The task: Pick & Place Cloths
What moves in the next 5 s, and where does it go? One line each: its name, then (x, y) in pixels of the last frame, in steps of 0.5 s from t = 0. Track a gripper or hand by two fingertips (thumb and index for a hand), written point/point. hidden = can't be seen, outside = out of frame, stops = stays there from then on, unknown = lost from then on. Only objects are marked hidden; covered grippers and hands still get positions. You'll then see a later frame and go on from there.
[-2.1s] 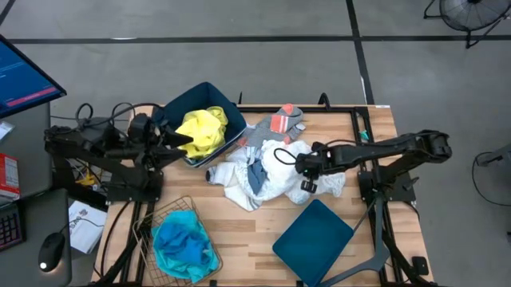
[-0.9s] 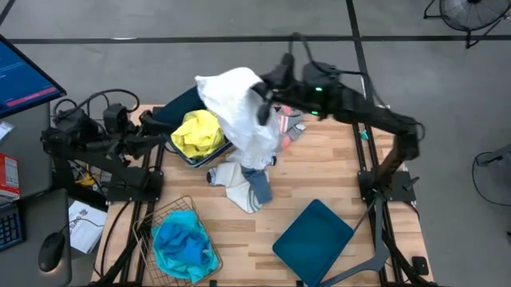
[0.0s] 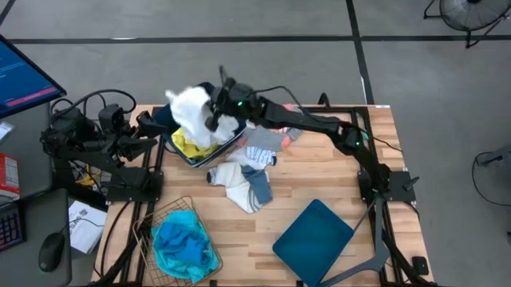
white cloth: (200, 117) (203, 125) stops
gray and pink sock: (264, 138) (264, 138) (264, 138) (264, 138) (264, 138) (264, 138) (264, 138) (264, 138) (264, 138) (268, 135) (291, 142)
robot's left gripper: (169, 129)/(160, 141) (171, 123)/(165, 137) (201, 126)/(206, 139) (218, 124)/(218, 124) (209, 123)/(209, 123) (209, 112)/(210, 113) (191, 109)/(190, 118) (184, 114)/(178, 124) stops
robot's right gripper: (202, 99)/(202, 99) (209, 121)/(212, 116) (226, 105)/(234, 83) (274, 99)/(278, 83) (266, 123)/(268, 112) (267, 120)/(271, 107) (291, 128)/(298, 112) (277, 140)/(283, 127) (277, 149)/(283, 139) (282, 138)/(282, 138) (300, 131)/(300, 131)

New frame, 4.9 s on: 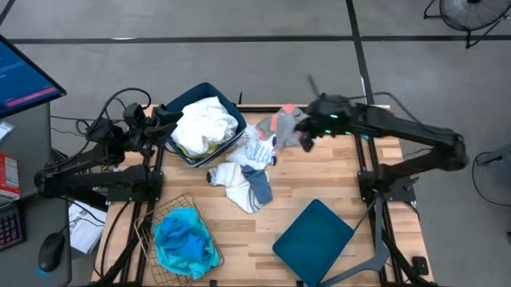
gray and pink sock: (287, 131) (304, 186) (312, 227) (316, 235) (322, 237) stops
robot's right gripper: (295, 127)/(295, 127) (323, 189)/(323, 189) (323, 225)/(323, 225) (322, 238)/(326, 228) (300, 189)/(311, 175) (292, 129)/(307, 126) (286, 117)/(300, 115) (285, 119)/(299, 118) (291, 123)/(300, 121) (284, 98)/(291, 91) (288, 110)/(294, 98)

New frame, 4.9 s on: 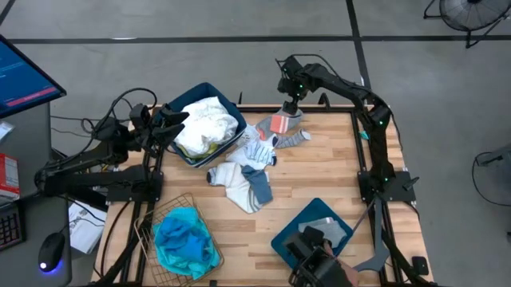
gray sock with pink striped cuff: (281, 120) (281, 120) (281, 120) (281, 120) (281, 120) (281, 120) (281, 120) (278, 123) (272, 124) (269, 128) (266, 132)
human hand: (313, 259)/(326, 242) (311, 260)/(325, 245) (311, 261)/(324, 250) (310, 254)/(321, 236) (311, 256)/(323, 239) (312, 257)/(326, 242) (312, 259)/(326, 246) (310, 269)/(323, 257) (300, 285)/(311, 277) outside outside
robot's right gripper: (288, 108)/(293, 95) (291, 115)/(295, 104) (294, 109)/(294, 108) (288, 109)/(292, 97) (289, 111)/(292, 99) (292, 115)/(296, 105) (296, 113)/(297, 112) (293, 118)/(293, 118) (282, 119)/(282, 119) (260, 139)/(260, 139) (255, 151)/(255, 151)

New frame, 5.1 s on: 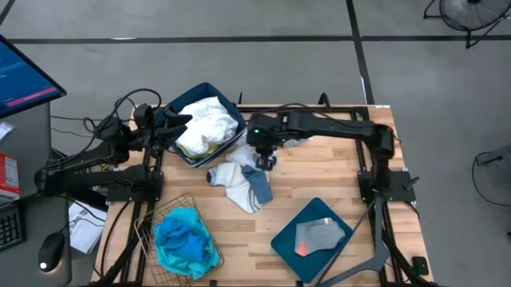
gray sock with pink striped cuff: (265, 132) (277, 176) (291, 214) (300, 225) (303, 229) stops
robot's left gripper: (192, 116)/(187, 126) (193, 118)/(188, 128) (193, 118)/(188, 128) (193, 118)/(188, 128) (194, 118)/(189, 128) (194, 118)/(189, 128) (194, 118)/(189, 128) (194, 118)/(189, 128) (194, 118)/(189, 128) (194, 119)/(189, 128) (195, 127)/(187, 135)
robot's right gripper: (256, 150)/(256, 150) (277, 167)/(277, 167) (305, 198)/(305, 198) (327, 225)/(327, 225) (319, 240)/(319, 240) (312, 242)/(316, 233) (305, 237)/(307, 223) (283, 182)/(285, 170) (268, 169)/(277, 158) (258, 186)/(266, 176) (251, 187)/(252, 187)

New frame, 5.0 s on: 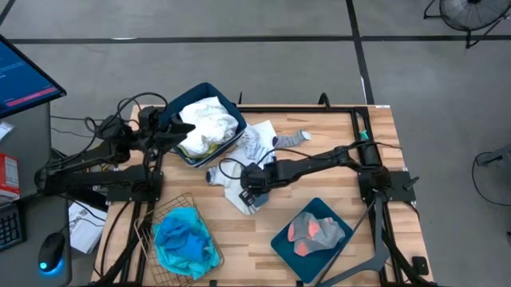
blue sock: (257, 185) (262, 183) (289, 219) (295, 232) (297, 243) (297, 248) stops
small striped sock with navy toe: (225, 175) (225, 175) (225, 175) (225, 175) (225, 175) (225, 175) (225, 175) (225, 175) (225, 175) (231, 188) (241, 209)
robot's left gripper: (195, 127)/(187, 135) (195, 130)/(187, 139) (195, 130)/(187, 139) (195, 131)/(187, 140) (195, 131)/(187, 140) (198, 136)/(190, 147) (235, 179)/(229, 191) (242, 194)/(239, 205) (238, 194)/(236, 203) (240, 191)/(240, 191) (226, 176)/(226, 176)
robot's right gripper: (251, 187)/(252, 187) (264, 178)/(264, 178) (294, 216)/(294, 216) (311, 236)/(311, 236) (296, 247)/(296, 247) (296, 246)/(302, 240) (293, 236)/(306, 227) (292, 235)/(305, 226) (292, 237)/(304, 227) (283, 224)/(295, 213) (249, 193)/(257, 178)

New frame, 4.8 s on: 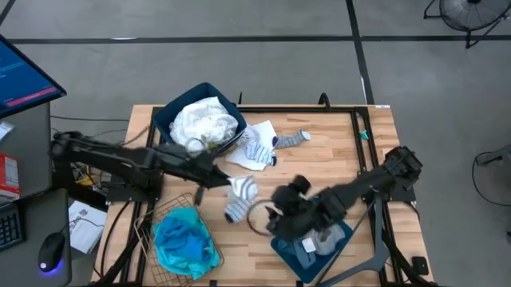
white sock with gray stripes: (242, 189) (232, 182) (232, 185) (239, 197) (301, 229) (307, 242) (306, 241) stops
robot's left gripper: (234, 182)/(234, 182) (222, 175)/(222, 175) (224, 175)/(224, 175) (224, 175)/(221, 182) (224, 175)/(220, 185) (224, 176)/(220, 185) (224, 176)/(220, 185) (225, 172)/(222, 182) (233, 174)/(228, 190) (248, 194)/(243, 210) (251, 202)/(247, 217)
robot's right gripper: (266, 205)/(275, 191) (234, 182)/(241, 166) (233, 176)/(233, 176) (256, 185)/(256, 185) (306, 216)/(306, 216) (322, 223)/(322, 223) (316, 233)/(316, 233) (315, 236)/(318, 233) (302, 234)/(313, 223) (305, 227)/(317, 216) (303, 226)/(315, 216)

